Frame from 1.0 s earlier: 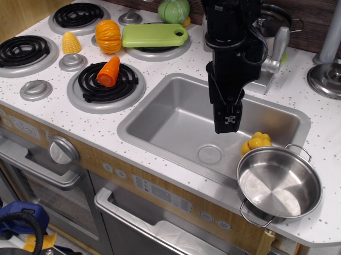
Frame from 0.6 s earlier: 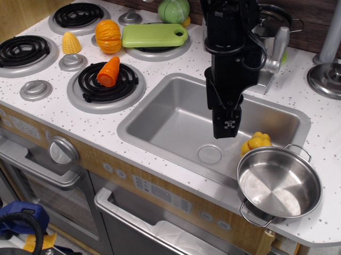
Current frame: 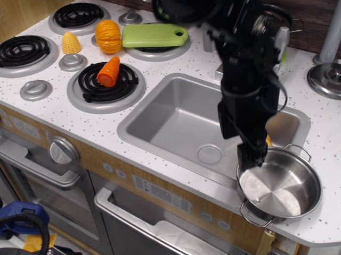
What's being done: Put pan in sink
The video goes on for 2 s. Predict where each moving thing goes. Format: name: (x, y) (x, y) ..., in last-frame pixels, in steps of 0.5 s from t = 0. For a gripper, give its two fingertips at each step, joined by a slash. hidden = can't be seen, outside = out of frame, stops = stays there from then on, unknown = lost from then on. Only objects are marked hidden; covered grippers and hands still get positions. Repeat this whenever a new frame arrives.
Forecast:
shallow steel pan with two handles: (279, 184) (273, 183) (264, 180) (241, 157) (221, 116)
black robot gripper: (248, 169)/(228, 138) (243, 176)/(229, 155) (240, 172)/(233, 166) (234, 143)/(230, 137) (219, 107)/(218, 100)

